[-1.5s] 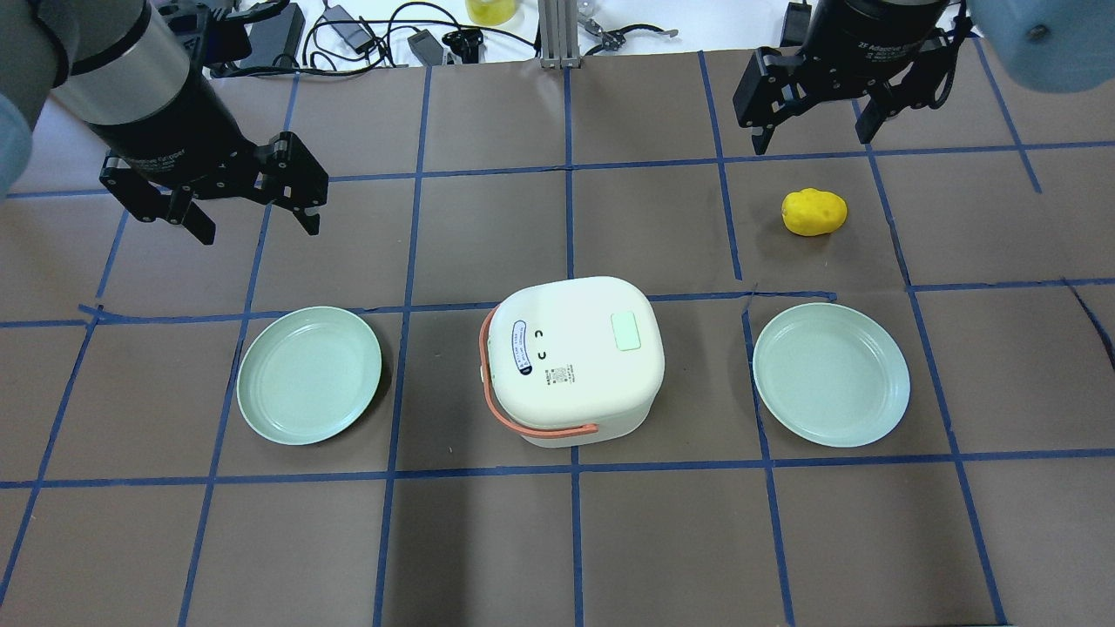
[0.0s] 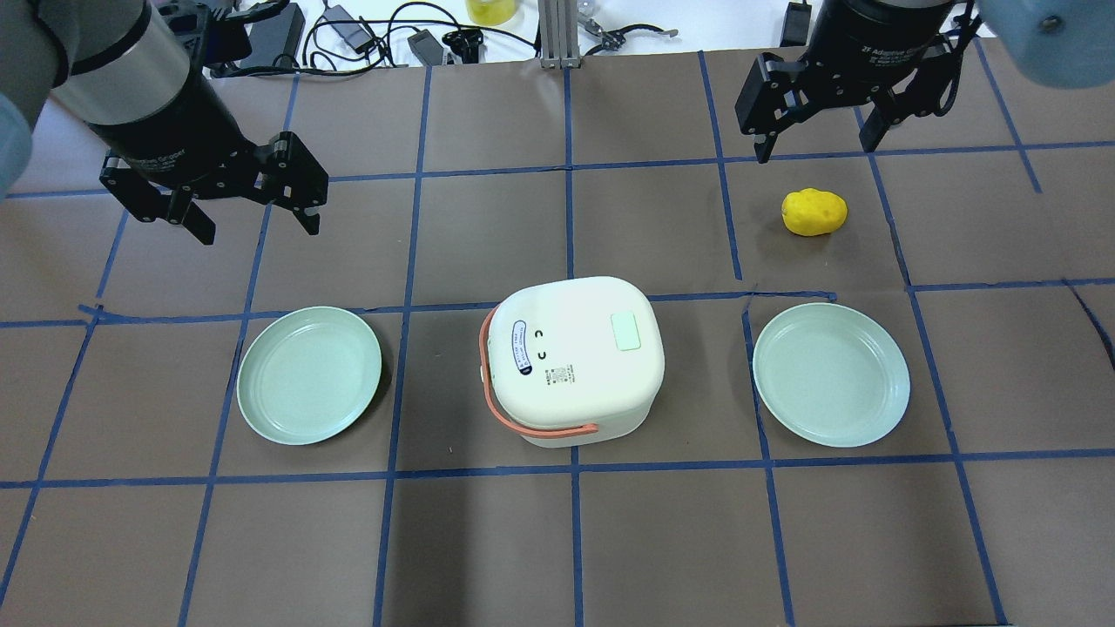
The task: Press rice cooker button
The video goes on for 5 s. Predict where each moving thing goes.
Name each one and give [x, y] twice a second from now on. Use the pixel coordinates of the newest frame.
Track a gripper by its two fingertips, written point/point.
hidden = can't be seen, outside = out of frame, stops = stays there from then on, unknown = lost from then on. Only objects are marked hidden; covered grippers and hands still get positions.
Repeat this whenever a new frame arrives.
robot's right gripper: [764, 154]/[860, 149] [764, 157]/[860, 151] [764, 156]/[860, 151] [762, 167]/[841, 162] [723, 220]/[742, 219] [672, 279]/[672, 279] [632, 321]/[632, 321] [622, 327]/[623, 327] stops

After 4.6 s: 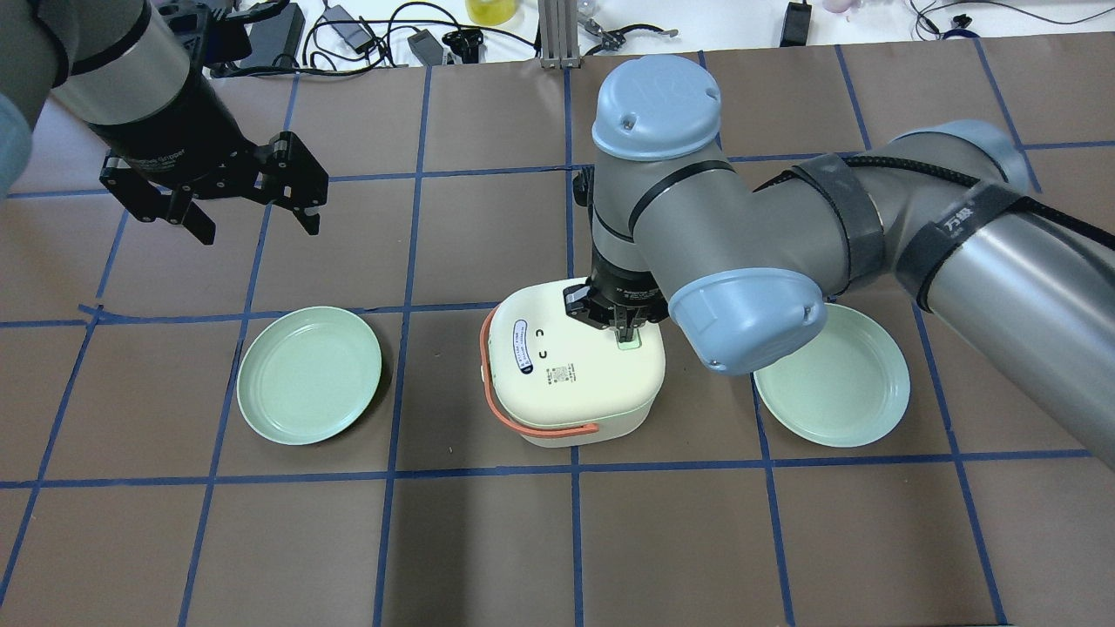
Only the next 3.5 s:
white rice cooker lid: [577, 352] [577, 352] [577, 352] [575, 349] [573, 345] [554, 327] [494, 324] [490, 324]
robot's right gripper: [623, 327]/[623, 327] [622, 327]/[626, 327] [621, 328]/[625, 328] [619, 327]/[628, 326] [608, 286]/[669, 282] [682, 190]/[773, 186] [762, 132]/[858, 126] [771, 130]/[868, 124]

